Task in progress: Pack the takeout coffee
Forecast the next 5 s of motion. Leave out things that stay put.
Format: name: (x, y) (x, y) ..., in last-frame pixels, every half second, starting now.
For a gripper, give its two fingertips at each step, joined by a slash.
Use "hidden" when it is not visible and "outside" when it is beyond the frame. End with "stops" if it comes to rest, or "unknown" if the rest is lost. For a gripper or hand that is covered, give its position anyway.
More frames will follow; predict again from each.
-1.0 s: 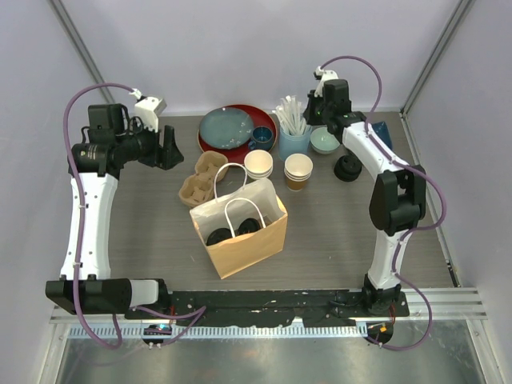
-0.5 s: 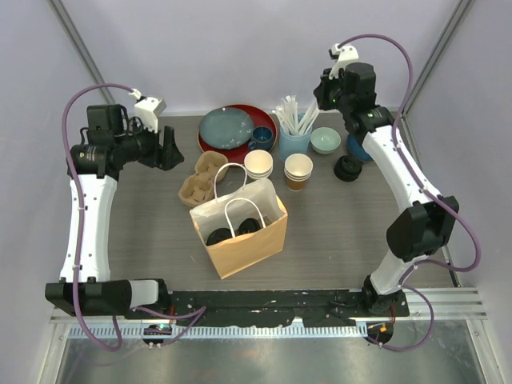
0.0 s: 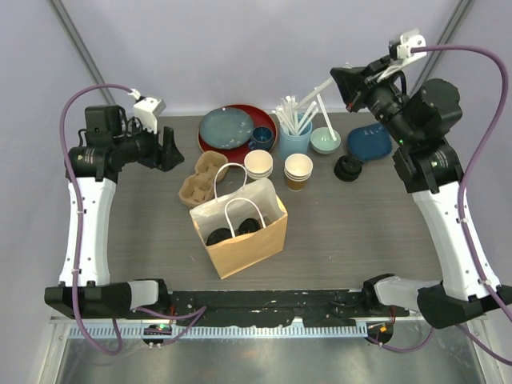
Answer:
white wrapped straw: (320, 87) (270, 161) (291, 166) (280, 184) (261, 203) (258, 216) stops
white wrapped straw: (300, 125) (300, 125) (300, 125) (300, 125) (300, 125) (299, 125) (296, 126) (299, 126) (300, 125) (307, 119) (313, 114)
robot's left gripper: (166, 150)/(183, 157) (165, 150)/(183, 158) (166, 150)/(183, 158) (166, 151)/(184, 158) (166, 151)/(184, 158) (167, 151)/(184, 158) (167, 152)/(184, 159) (167, 153)/(184, 160) (167, 153)/(184, 160) (167, 155)/(184, 162) (167, 177)/(184, 183)
robot's right gripper: (333, 70)/(334, 69) (271, 142)/(272, 142) (308, 141)/(308, 141) (292, 159)/(293, 159) (271, 172)/(282, 162) (307, 98)/(319, 94) (296, 127)/(302, 125) (293, 114)/(299, 111) (298, 113)/(298, 113) (309, 87)/(309, 87) (334, 84)/(334, 84)

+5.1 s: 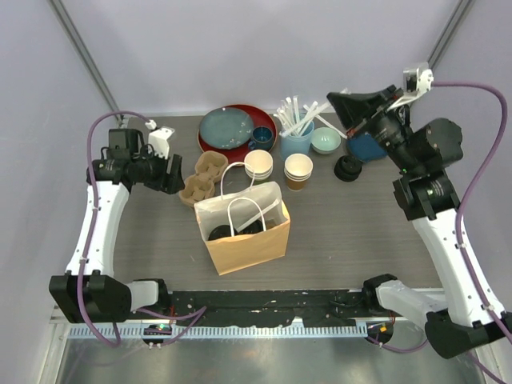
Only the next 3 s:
white wrapped straw: (314, 114) (292, 169) (270, 197) (248, 218) stops
robot's left gripper: (167, 179)/(184, 185) (166, 184)/(183, 190) (164, 183)/(182, 189) (164, 182)/(181, 188) (157, 191)/(178, 192) (152, 190)/(177, 187) (151, 189)/(176, 186)
robot's right gripper: (330, 93)/(331, 93) (311, 144)/(311, 144) (278, 170)/(291, 160) (310, 132)/(337, 124) (358, 178)/(384, 184) (357, 185)/(381, 191) (353, 192)/(377, 197)

